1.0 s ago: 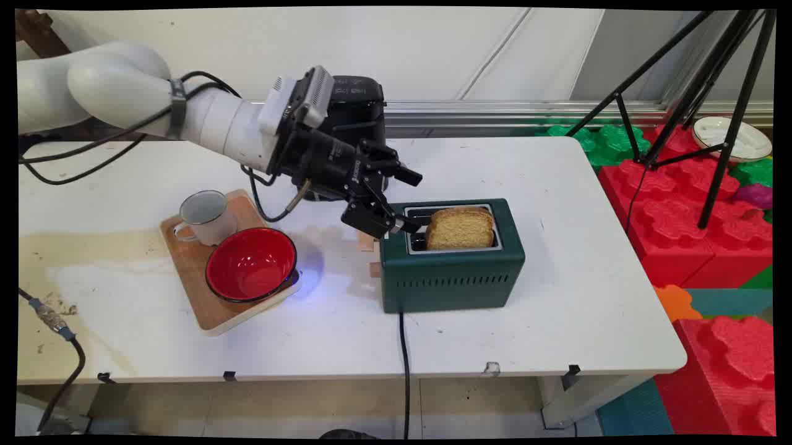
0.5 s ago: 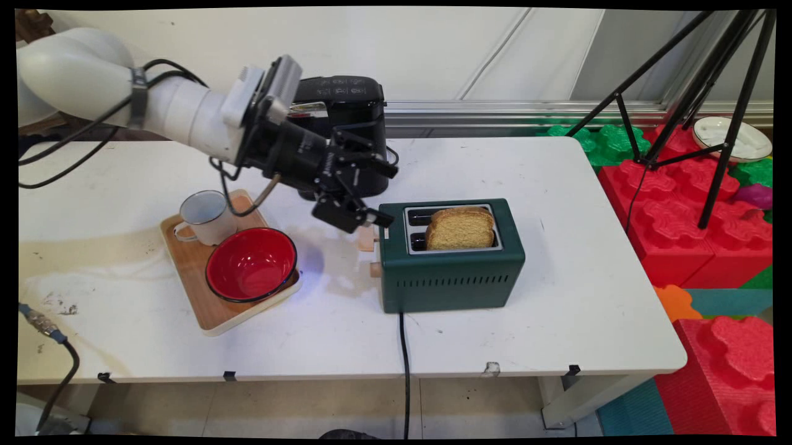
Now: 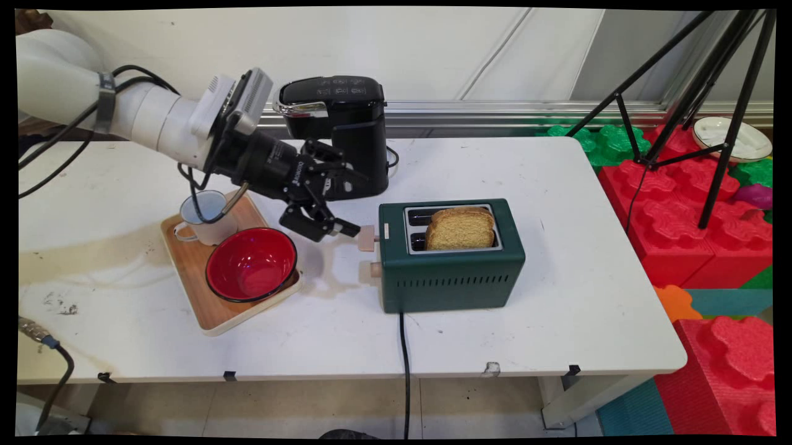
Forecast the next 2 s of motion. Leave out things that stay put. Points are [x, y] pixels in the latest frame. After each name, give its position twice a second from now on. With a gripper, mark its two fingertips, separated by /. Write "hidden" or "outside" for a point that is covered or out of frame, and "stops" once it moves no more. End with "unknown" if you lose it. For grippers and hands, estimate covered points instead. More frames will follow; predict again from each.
black robot gripper: [368, 178]/[359, 231] [362, 200]/[356, 228] [357, 220]/[353, 226] [363, 228]/[359, 234] [369, 235]/[365, 241]

